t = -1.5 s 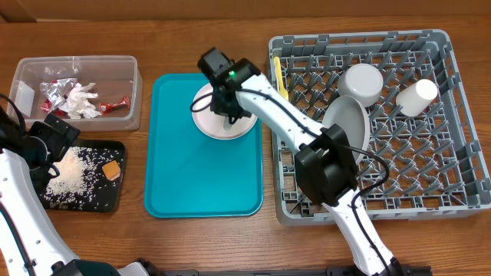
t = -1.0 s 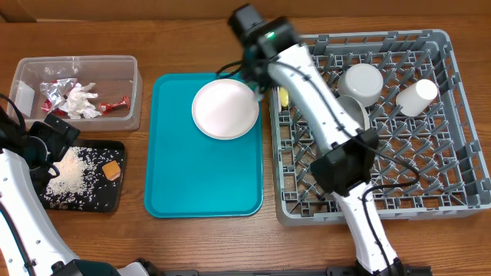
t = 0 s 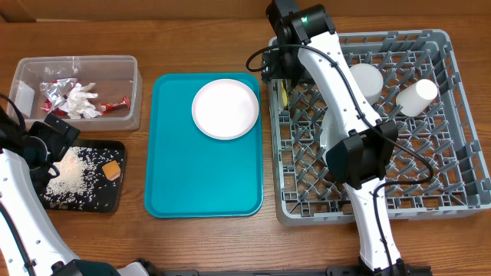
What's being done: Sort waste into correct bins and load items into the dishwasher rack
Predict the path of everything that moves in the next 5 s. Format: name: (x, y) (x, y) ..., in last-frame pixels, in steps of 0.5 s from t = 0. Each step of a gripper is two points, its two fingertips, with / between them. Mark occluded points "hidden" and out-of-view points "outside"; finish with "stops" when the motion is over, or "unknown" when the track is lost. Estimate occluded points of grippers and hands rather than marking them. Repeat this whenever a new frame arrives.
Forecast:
pink plate: (225, 109) (225, 109) (225, 109) (225, 109) (224, 109) (221, 109) (217, 111) (221, 118) (224, 122) stops
robot's right gripper: (276, 84)/(314, 85) (236, 98)/(270, 99) (225, 129)/(258, 139) (226, 128)/(253, 141) (225, 131)/(247, 143) (230, 135)/(243, 141) (246, 124)/(246, 124) (236, 128)/(248, 132) (236, 133)/(248, 137) (247, 125)/(265, 128) (243, 141)/(262, 149)

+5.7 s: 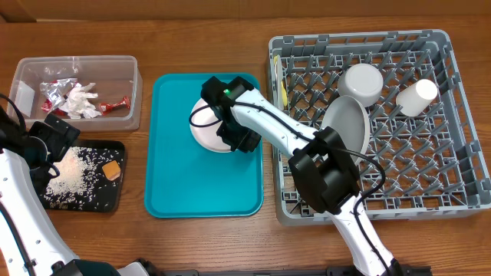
pink plate: (222, 122) (217, 130) (243, 77) (310, 55) (340, 90) (333, 43) (333, 42) (341, 51) (346, 58) (340, 62) (335, 65)
robot's right gripper: (244, 147)/(250, 150) (256, 142)/(256, 143) (292, 88)/(293, 88) (374, 82)/(374, 82) (402, 118)/(402, 118) (394, 56)/(395, 56) (377, 48)/(378, 48) (375, 54)/(375, 54) (375, 58)/(377, 59) (336, 58)/(371, 61) (375, 36)/(417, 61)

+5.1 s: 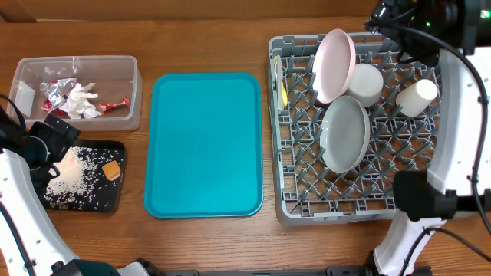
robot's right gripper: (375, 35)/(417, 60) (406, 95)/(455, 128) (395, 124)/(439, 158) (393, 127)/(441, 156) (384, 130)/(424, 149) (358, 146)/(392, 153) (351, 155)/(385, 157) stops

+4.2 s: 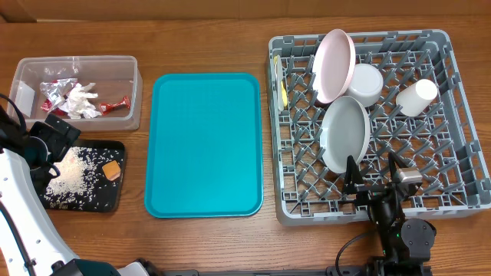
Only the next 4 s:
robot's left gripper: (51, 175)/(76, 136) (52, 175)/(76, 136) (70, 123)/(111, 99) (113, 128)/(159, 128) (119, 150)/(164, 150) (128, 162)/(171, 163) stops

